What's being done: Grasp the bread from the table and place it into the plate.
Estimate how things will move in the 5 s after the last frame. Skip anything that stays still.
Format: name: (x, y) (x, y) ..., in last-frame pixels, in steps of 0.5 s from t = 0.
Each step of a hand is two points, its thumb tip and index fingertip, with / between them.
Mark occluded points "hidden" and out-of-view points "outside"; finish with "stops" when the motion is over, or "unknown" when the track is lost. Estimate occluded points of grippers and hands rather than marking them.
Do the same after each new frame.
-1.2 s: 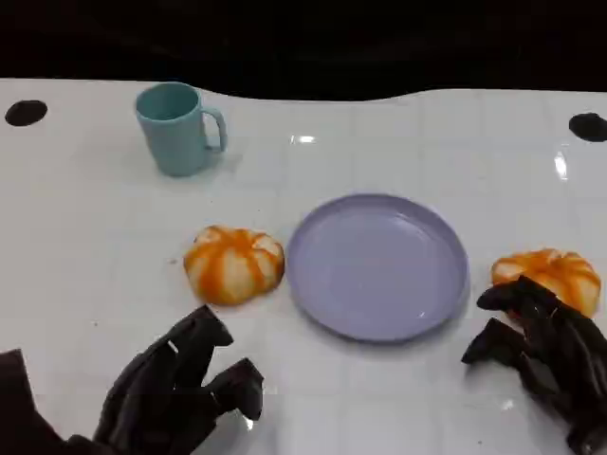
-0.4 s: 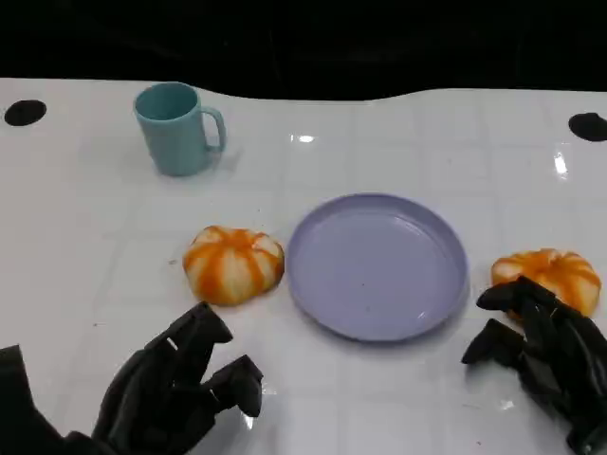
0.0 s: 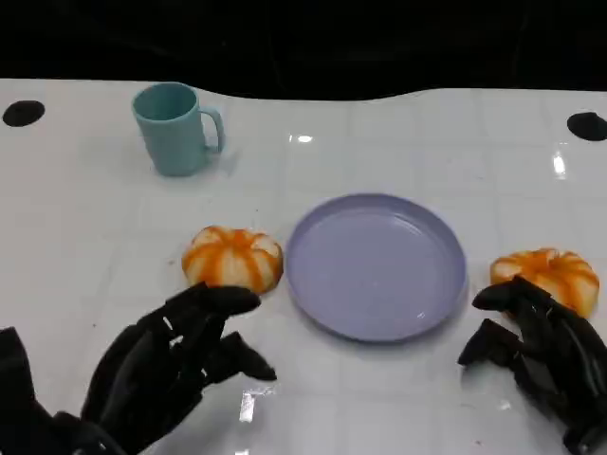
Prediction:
orange striped bread: (233, 264) (233, 264) (233, 264) (233, 265) (234, 265) (234, 265) (239, 245) (245, 220) (287, 212) (354, 213) (388, 224)
left black robot hand: (274, 377)/(259, 300) (252, 357)/(254, 264) (230, 336)/(249, 228) (219, 319)/(245, 209) (225, 306)/(244, 219) (231, 293)/(243, 228) (238, 274)/(243, 214) (246, 253)/(244, 193) (282, 245)/(287, 187) (336, 245)/(357, 191) (363, 251)/(396, 204)

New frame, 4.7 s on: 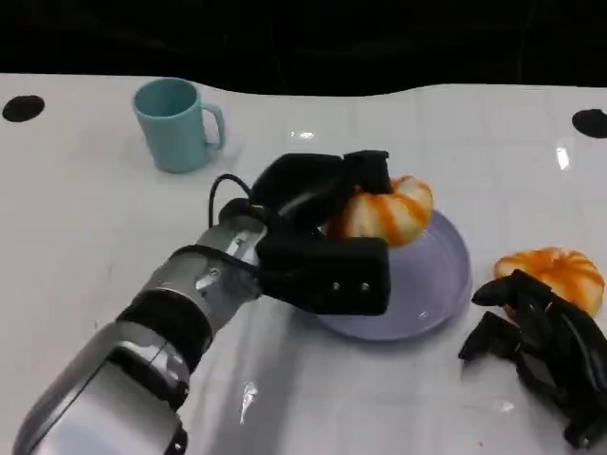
orange striped bread: (380, 214) (393, 231) (389, 208) (382, 203) (384, 211) (387, 218) (388, 238) stops
left black robot hand: (358, 245)/(385, 192) (365, 256)/(404, 212) (358, 248)/(401, 197) (356, 243)/(393, 194) (367, 244)/(389, 199) (379, 245)/(385, 204) (376, 249)/(388, 197) (382, 213)/(396, 156) (340, 227)/(340, 156) (289, 304)/(274, 226) (263, 359)/(240, 284)

